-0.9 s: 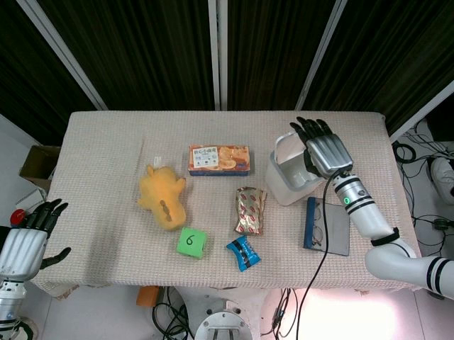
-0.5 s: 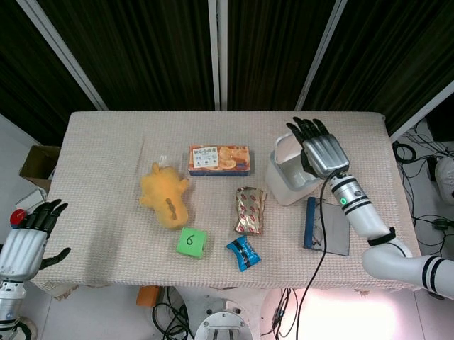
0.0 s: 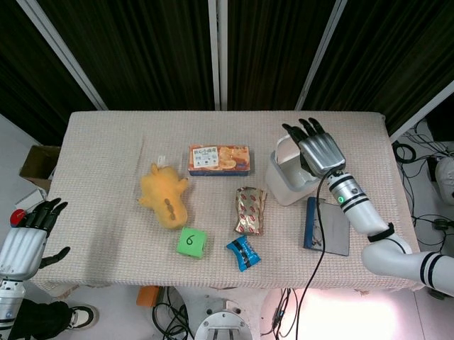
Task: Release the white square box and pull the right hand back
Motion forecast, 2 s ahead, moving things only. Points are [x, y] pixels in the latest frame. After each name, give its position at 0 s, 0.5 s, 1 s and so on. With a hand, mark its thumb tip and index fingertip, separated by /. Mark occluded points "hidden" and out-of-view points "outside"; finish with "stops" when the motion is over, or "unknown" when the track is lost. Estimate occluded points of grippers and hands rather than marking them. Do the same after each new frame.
right robot hand: [303, 155]/[282, 125] [311, 169]/[289, 139] [321, 186]/[299, 158] [328, 187]/[309, 157] [363, 191]/[355, 157]

